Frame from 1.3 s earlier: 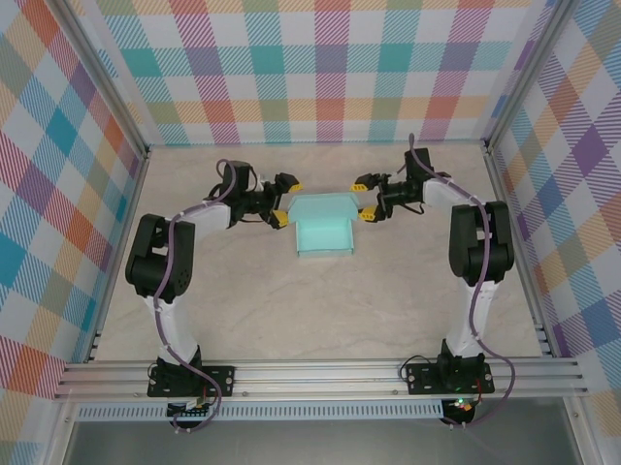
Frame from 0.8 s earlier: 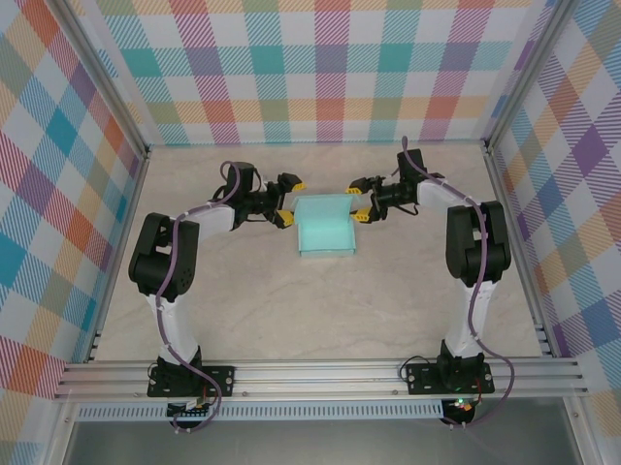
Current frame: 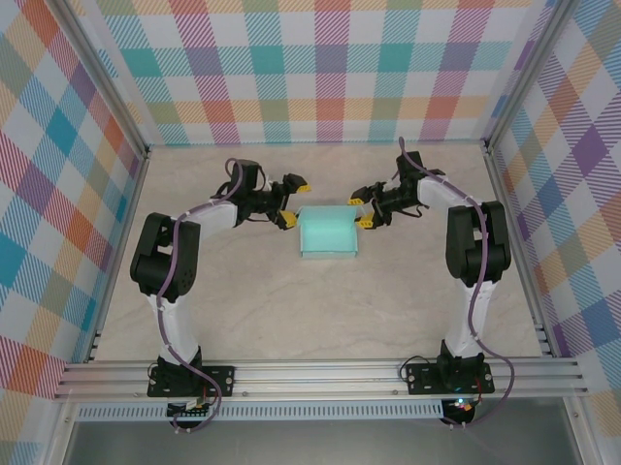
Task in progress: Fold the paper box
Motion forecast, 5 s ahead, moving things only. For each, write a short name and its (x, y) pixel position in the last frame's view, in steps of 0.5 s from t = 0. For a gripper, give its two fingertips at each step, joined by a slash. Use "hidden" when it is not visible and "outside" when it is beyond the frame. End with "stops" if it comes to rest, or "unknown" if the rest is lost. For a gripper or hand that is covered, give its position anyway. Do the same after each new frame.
light teal paper box: (328, 232) (328, 233) (327, 234) (327, 235) (328, 236) (331, 237) (338, 238) (341, 241) (340, 245) stops
robot's left gripper: (303, 216)/(311, 190) (306, 214)/(317, 187) (299, 223)/(312, 196) (289, 226)/(303, 200) (292, 226)/(304, 198) (305, 227)/(317, 198) (309, 225)/(320, 195) (314, 235)/(327, 207) (312, 241)/(327, 215) (309, 240)/(327, 216) (295, 233)/(316, 213)
robot's right gripper: (347, 206)/(354, 221) (348, 208)/(355, 222) (346, 206)/(354, 221) (347, 207)/(354, 222) (347, 207)/(354, 222) (346, 209)/(354, 223) (347, 211)/(355, 225) (349, 217)/(358, 230) (355, 227)/(366, 238) (360, 229)/(372, 240) (368, 223)/(381, 232)

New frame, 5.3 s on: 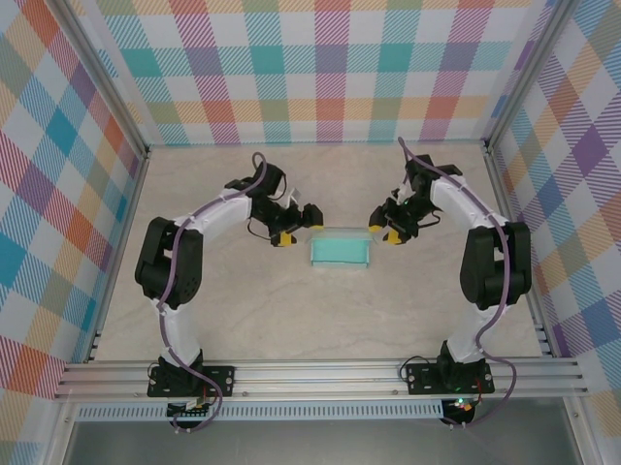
light teal paper box: (341, 247) (337, 251) (335, 254) (334, 253) (333, 253) (333, 252) stops
robot's left gripper: (297, 241)/(322, 228) (287, 254)/(315, 245) (284, 259)/(313, 251) (284, 258)/(312, 251) (283, 257)/(312, 249) (277, 256)/(306, 248) (288, 260)/(309, 255) (299, 260)/(318, 255) (302, 266)/(319, 262) stops
robot's right gripper: (370, 230)/(383, 239) (371, 237)/(385, 244) (361, 241)/(374, 246) (358, 252)/(370, 255) (363, 244)/(376, 246) (369, 255)/(381, 257) (354, 265)/(366, 270) (350, 266)/(361, 271) (350, 268)/(359, 272) (349, 267)/(357, 270) (349, 265)/(356, 268)

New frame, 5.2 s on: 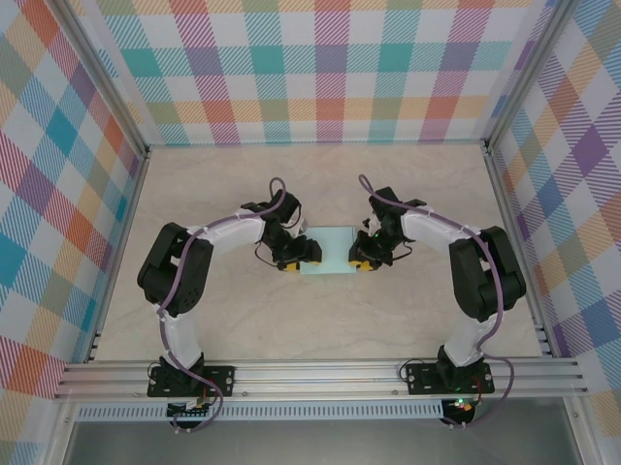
robot's left gripper: (301, 268)/(319, 264) (299, 266)/(317, 263) (295, 257)/(317, 255) (293, 233)/(317, 233) (294, 222)/(318, 229) (300, 227)/(320, 235) stops
robot's right gripper: (350, 264)/(356, 267) (350, 264)/(354, 265) (349, 262)/(355, 264) (351, 255)/(359, 257) (354, 254)/(359, 256) (352, 260)/(358, 262) (353, 256)/(357, 258) stops

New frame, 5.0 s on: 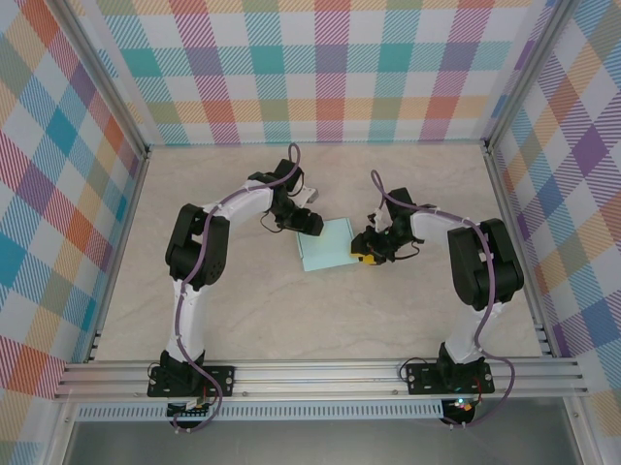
robot's right gripper: (349, 255)/(357, 259) (350, 255)/(356, 258) (351, 256)/(357, 258) (353, 253)/(360, 254) (351, 263)/(360, 262) (324, 272)/(335, 264) (322, 272)/(332, 262) (324, 271)/(331, 263) (326, 268)/(332, 261) (321, 272)/(334, 260) (325, 270)/(338, 258)

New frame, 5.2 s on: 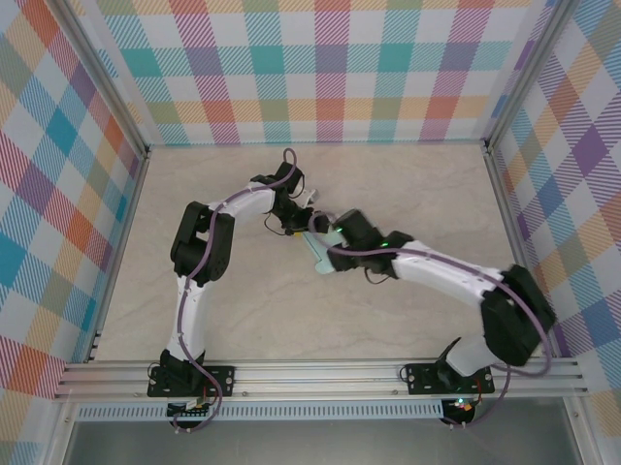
light teal paper box: (336, 241) (331, 242) (326, 243) (321, 244) (321, 241) (321, 238) stops
robot's left gripper: (308, 237)/(326, 236) (279, 229)/(302, 228) (277, 279)/(298, 275) (295, 256)/(316, 254) (279, 245)/(301, 243) (282, 250)/(302, 246) (294, 252)/(313, 247) (297, 251)/(315, 245) (295, 245)/(314, 241) (294, 250)/(313, 247) (300, 253)/(316, 248)
robot's right gripper: (335, 255)/(353, 246) (363, 233)/(377, 236) (354, 233)/(365, 236) (344, 247)/(353, 250) (346, 247)/(356, 250) (342, 252)/(353, 255) (339, 249)/(351, 253) (340, 248)/(350, 251) (344, 250)/(353, 251) stops

